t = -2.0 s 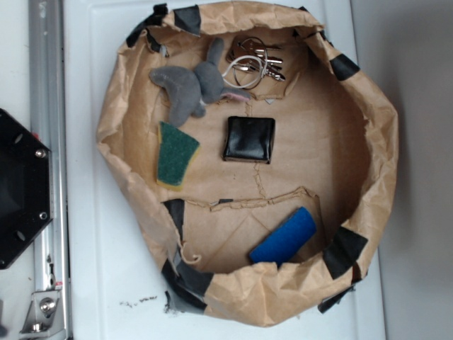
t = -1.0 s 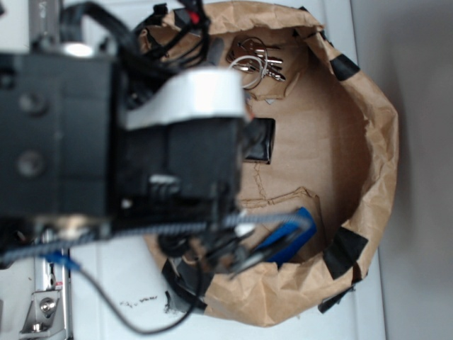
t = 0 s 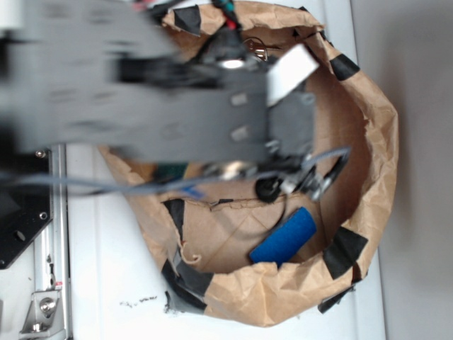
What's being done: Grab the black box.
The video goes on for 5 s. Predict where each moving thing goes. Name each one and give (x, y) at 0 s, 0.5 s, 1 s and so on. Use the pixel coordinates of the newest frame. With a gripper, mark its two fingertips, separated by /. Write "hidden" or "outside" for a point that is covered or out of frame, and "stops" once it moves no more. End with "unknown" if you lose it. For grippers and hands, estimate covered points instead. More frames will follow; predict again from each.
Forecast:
robot's right gripper: (219, 121)/(278, 167) (202, 105)/(259, 143) (240, 91)/(297, 124) (242, 92)/(297, 127) (231, 88)/(283, 125) (233, 93)/(284, 130) (228, 96)/(277, 133) (217, 102)/(262, 143) (216, 107)/(261, 148) (215, 108)/(260, 151) (221, 117)/(263, 161)

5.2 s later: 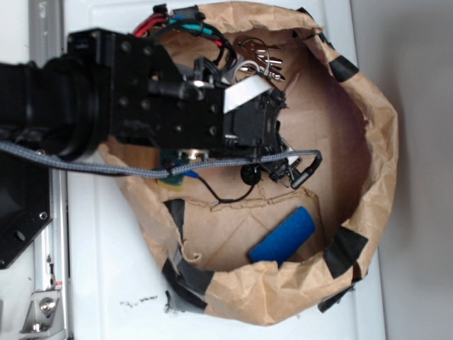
black box: hidden hidden hidden hidden hidden hidden (223, 172) (223, 172) (222, 172) (216, 174) (212, 175)
gray plush bunny: (194, 90) (194, 91) (193, 96) (190, 96) (186, 95) (186, 93) (185, 92) hidden hidden hidden (188, 91)
robot's right gripper: (226, 121)/(267, 164) (228, 128)/(269, 170) (214, 144)/(251, 191) (206, 148)/(237, 199) (212, 149)/(242, 202) (217, 150)/(256, 198) (224, 146)/(263, 198) (208, 115)/(230, 176) (214, 109)/(230, 171) (225, 123)/(246, 180) (225, 144)/(242, 201)

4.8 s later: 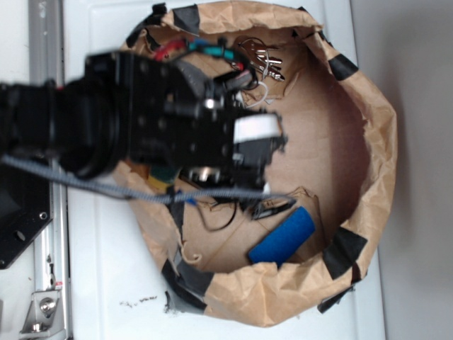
black box: (211, 175) (213, 175) (216, 177) (219, 180) (224, 177) (234, 171) (242, 166) (246, 164) (251, 161) stops
robot's right gripper: (227, 138)/(245, 194) (220, 147)/(236, 204) (200, 149)/(218, 208) (186, 129)/(198, 190) (191, 127)/(198, 188) (194, 140)/(204, 200) (207, 153)/(224, 211) (222, 152)/(241, 209) (223, 135)/(248, 193) (223, 129)/(251, 187) (232, 125)/(262, 182)

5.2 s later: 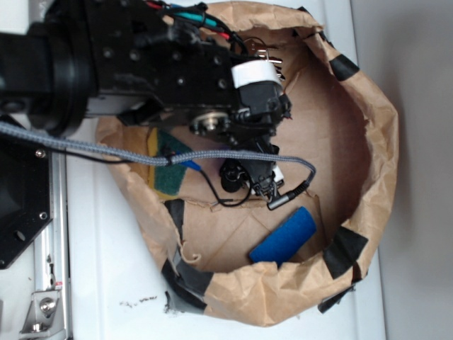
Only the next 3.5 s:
black box: (251, 161) (251, 161) hidden hidden (226, 167) (222, 165) (232, 155) (244, 146)
robot's right gripper: (232, 125)/(262, 182) (237, 134)/(266, 190) (245, 150)/(270, 203) (242, 157)/(264, 202) (234, 156)/(252, 192) (235, 151)/(252, 183) (238, 147)/(256, 180) (270, 121)/(297, 154)

